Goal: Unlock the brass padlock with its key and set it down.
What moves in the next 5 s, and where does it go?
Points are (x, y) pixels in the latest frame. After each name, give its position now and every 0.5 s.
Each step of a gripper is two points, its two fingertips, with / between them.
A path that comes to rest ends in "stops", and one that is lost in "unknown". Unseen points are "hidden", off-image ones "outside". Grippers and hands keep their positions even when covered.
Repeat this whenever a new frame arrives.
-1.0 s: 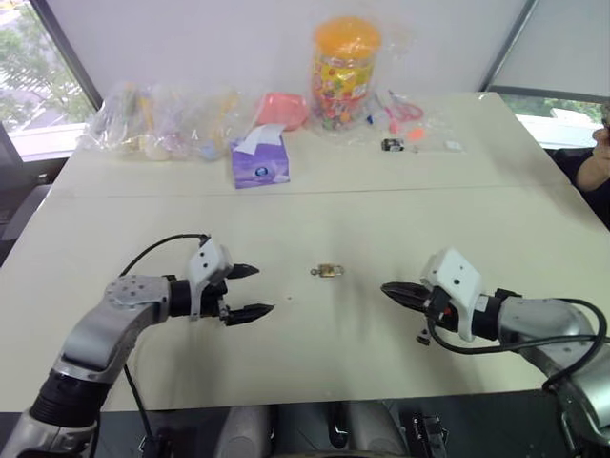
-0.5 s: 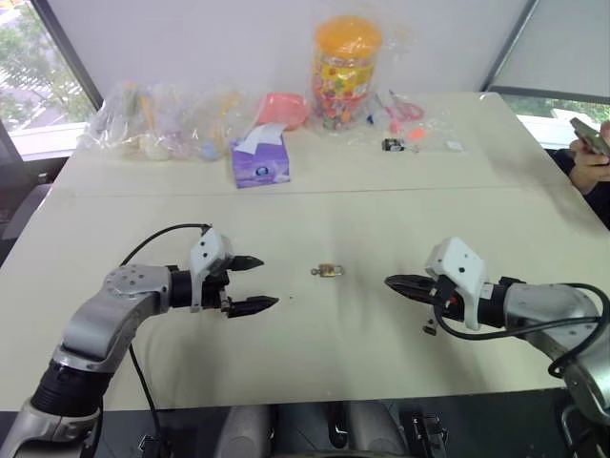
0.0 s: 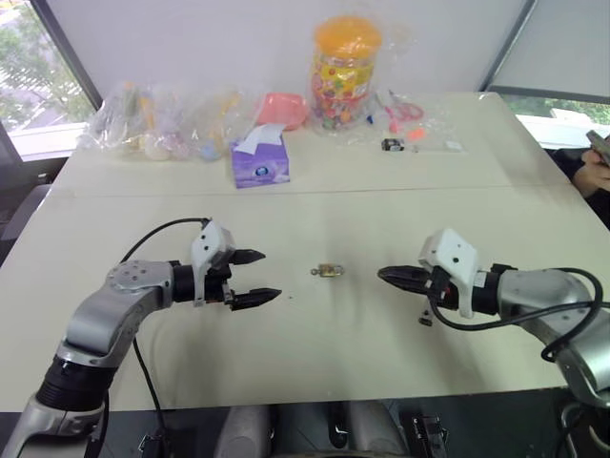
brass padlock: (330, 271) (328, 271) (331, 271) (326, 268) (314, 249) (313, 245) (311, 242) (312, 245) stops
small silver key: (315, 272) (314, 272) (317, 272) (311, 269) (297, 250) (296, 245) (295, 242) (295, 245) (295, 249) (299, 247) (300, 246)
left gripper: (266, 256)/(282, 291) (267, 258)/(282, 293) (263, 261)/(279, 296) (264, 255)/(282, 287) (283, 230)/(298, 255) (290, 239)/(304, 264) (295, 245)/(300, 251) (292, 247)/(295, 252) (292, 239)/(299, 255) (299, 244)/(302, 249) (303, 245)/(305, 249)
right gripper: (379, 271)/(377, 275) (356, 249)/(350, 287) (328, 255)/(326, 288) (319, 262)/(319, 275) (307, 239)/(309, 255) (306, 235)/(308, 250) (304, 231)/(306, 248) (305, 234)/(307, 251) (304, 236)/(307, 254) (307, 234)/(308, 251) (309, 235)/(311, 252)

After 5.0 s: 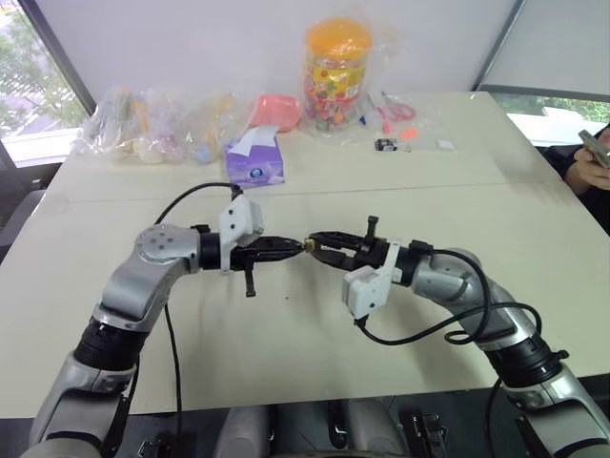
brass padlock: (315, 246) (322, 238) (312, 251) (314, 249) (315, 248) (317, 251) (317, 251) (318, 251) (320, 255) (324, 264) (328, 283)
left gripper: (303, 245)/(305, 249) (311, 235)/(311, 239) (296, 237)/(301, 244) (307, 236)/(318, 254) (315, 243)/(319, 248) (311, 248)/(316, 254) (311, 248)/(315, 253) (314, 246)/(319, 253) (316, 248)/(321, 256) (319, 258)/(324, 265) (318, 275)/(324, 284)
right gripper: (309, 235)/(311, 252) (315, 226)/(316, 243) (304, 239)/(307, 257) (307, 239)/(311, 257) (309, 238)/(310, 256) (330, 231)/(325, 275) (327, 241)/(323, 254) (324, 244)/(322, 248) (336, 260)/(334, 264) (355, 284)/(353, 288) (364, 279)/(362, 283)

